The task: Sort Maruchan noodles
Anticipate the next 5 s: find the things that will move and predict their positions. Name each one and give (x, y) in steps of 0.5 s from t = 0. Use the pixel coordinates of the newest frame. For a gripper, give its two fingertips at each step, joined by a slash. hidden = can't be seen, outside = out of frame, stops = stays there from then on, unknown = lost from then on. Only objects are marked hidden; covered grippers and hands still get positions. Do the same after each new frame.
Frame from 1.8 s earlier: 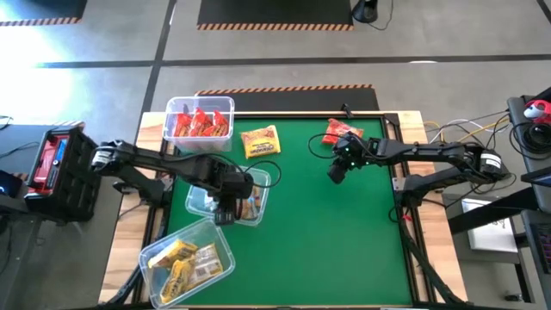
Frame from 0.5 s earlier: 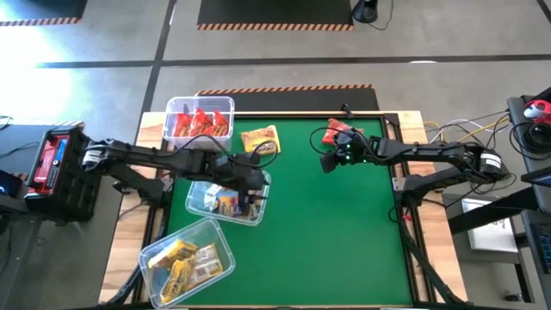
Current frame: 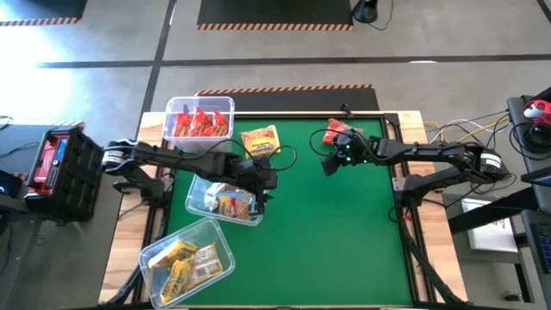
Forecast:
red noodle packet: (343, 133) (343, 133) (343, 133) (342, 135) (335, 140) (321, 148) (315, 154) (309, 159) (308, 161) (307, 162) (298, 174)
clear bin with orange packets: (226, 195) (206, 189) (199, 189) stops
robot's left gripper: (275, 187)/(274, 196) (253, 176)/(253, 185) (254, 165)/(254, 174) (274, 142)/(278, 148) (290, 117)/(294, 122) (288, 127)/(292, 130) (293, 157)/(297, 160) (291, 172)/(295, 176) (294, 173)/(299, 176) (298, 172)/(303, 175) (288, 173)/(295, 174)
robot's right gripper: (322, 160)/(326, 157) (322, 160)/(327, 157) (327, 152)/(332, 149) (342, 136)/(348, 136) (346, 141)/(351, 139) (330, 155)/(334, 153) (316, 169)/(320, 167) (303, 171)/(307, 170) (318, 157)/(322, 154) (318, 163)/(322, 160) (305, 168)/(308, 165)

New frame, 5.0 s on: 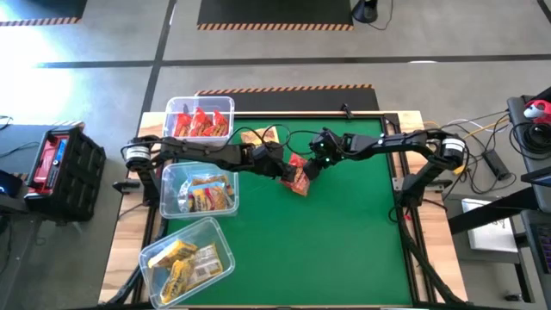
red noodle packet: (298, 174) (300, 174) (302, 175) (303, 175) (304, 176) (304, 176) (304, 177) (298, 164) (291, 148) (285, 128) (289, 121)
robot's left gripper: (288, 173)/(295, 174) (287, 179)/(293, 181) (284, 181)/(290, 183) (282, 178)/(288, 180) (282, 177)/(289, 178) (282, 176)/(289, 177) (287, 175)/(292, 176) (290, 171)/(295, 172) (271, 155)/(277, 157) (255, 140)/(262, 142) (271, 135)/(274, 138)
robot's right gripper: (305, 168)/(308, 165) (298, 155)/(301, 152) (300, 154)/(303, 151) (303, 155)/(305, 153) (314, 164)/(319, 161) (308, 173)/(314, 171) (307, 174)/(313, 172) (308, 171)/(311, 169) (302, 156)/(305, 154) (292, 128)/(294, 126) (295, 122)/(298, 119)

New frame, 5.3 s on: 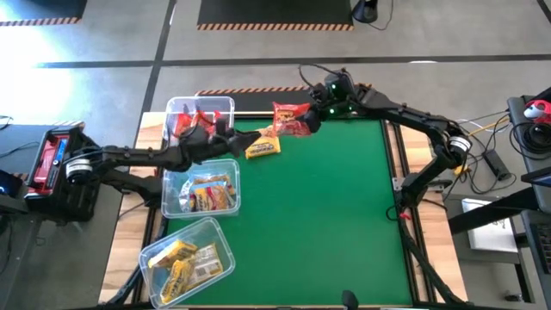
red noodle packet: (292, 120) (288, 125) (285, 133) (285, 137) (284, 139) (283, 137) (271, 117) (253, 89) (233, 87) (212, 101) (207, 110)
robot's left gripper: (260, 132)/(262, 134) (260, 132)/(260, 133) (262, 132)/(264, 135) (283, 138)/(282, 142) (284, 138)/(282, 142) (282, 138)/(281, 140) (274, 122)/(273, 123) (252, 90)/(252, 90) (239, 70)/(242, 72) (204, 93)/(210, 95) (209, 115)/(215, 115)
robot's right gripper: (297, 119)/(300, 116) (291, 118)/(292, 115) (293, 129)/(293, 125) (292, 132)/(292, 128) (291, 136)/(291, 132) (293, 134)/(293, 130) (310, 121)/(311, 117) stops

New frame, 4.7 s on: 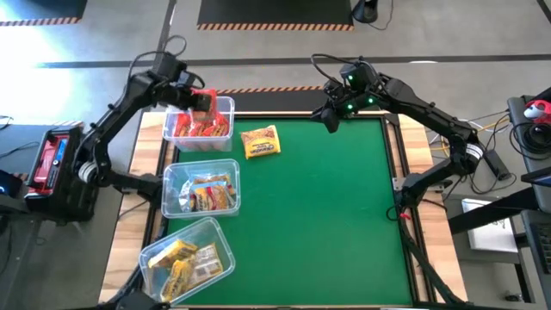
red noodle packet: (203, 107) (209, 113) (215, 118) (221, 123) stops
yellow noodle packet: (260, 141) (260, 141) (260, 141) (260, 141) (260, 141) (260, 141) (263, 145) (269, 155) (275, 164) (295, 187) (290, 191)
robot's left gripper: (199, 104)/(205, 105) (212, 119)/(218, 118) (218, 118)/(224, 118) (219, 120)/(227, 121) (217, 103)/(225, 105) (227, 108)/(235, 111) (224, 108)/(232, 111) (227, 110)/(235, 113) (238, 125)/(246, 129) (255, 164)/(263, 169) (264, 187)/(273, 193)
robot's right gripper: (310, 120)/(313, 115) (310, 120)/(312, 115) (311, 125)/(313, 121) (310, 124)/(312, 120) (293, 129)/(296, 125) (274, 138)/(276, 133) (266, 138)/(267, 132) (267, 144)/(268, 139) (285, 165)/(286, 161) (306, 189)/(306, 184) (298, 192)/(299, 188)

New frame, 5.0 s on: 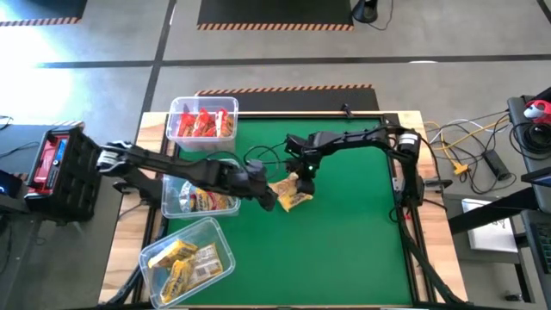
yellow noodle packet: (290, 191) (291, 190) (292, 193) (293, 195) (291, 194) (289, 193) (290, 189) (293, 182) (296, 176) (278, 178) (247, 209)
robot's left gripper: (264, 187)/(273, 193) (273, 202)/(283, 205) (278, 205)/(288, 203) (279, 195)/(288, 193) (281, 192)/(291, 189) (282, 191)/(289, 189) (283, 192)/(289, 191) (288, 191)/(294, 190) (299, 181)/(305, 183) (273, 171)/(279, 174) (247, 195)/(253, 200)
robot's right gripper: (298, 192)/(299, 188) (303, 195)/(303, 191) (303, 196)/(303, 192) (305, 200)/(304, 196) (302, 199)/(301, 195) (298, 197)/(297, 193) (299, 190)/(299, 186) (305, 161)/(306, 156) (322, 128)/(324, 122) (331, 132)/(334, 127) (335, 141)/(338, 136)

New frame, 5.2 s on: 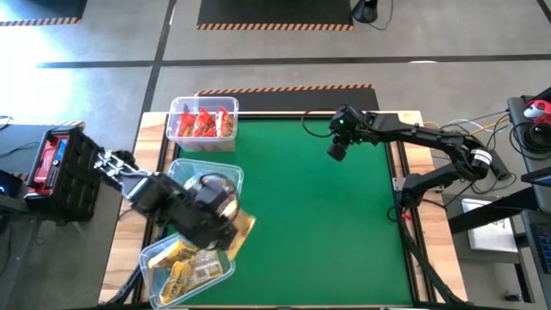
yellow noodle packet: (235, 228) (223, 234) (211, 240) (204, 243) stops
robot's left gripper: (229, 217)/(234, 222) (188, 236)/(195, 239) (185, 235)/(195, 241) (193, 211)/(202, 217) (197, 182)/(205, 190) (194, 171)/(201, 180) (191, 160)/(199, 168) (191, 153)/(199, 160) (191, 151)/(199, 157) stops
robot's right gripper: (334, 139)/(337, 134) (333, 138)/(337, 134) (330, 142)/(334, 138) (330, 143)/(332, 139) (336, 155)/(338, 150) (342, 164)/(344, 160) (334, 167)/(335, 163) (334, 171)/(335, 167) (335, 178)/(335, 174) stops

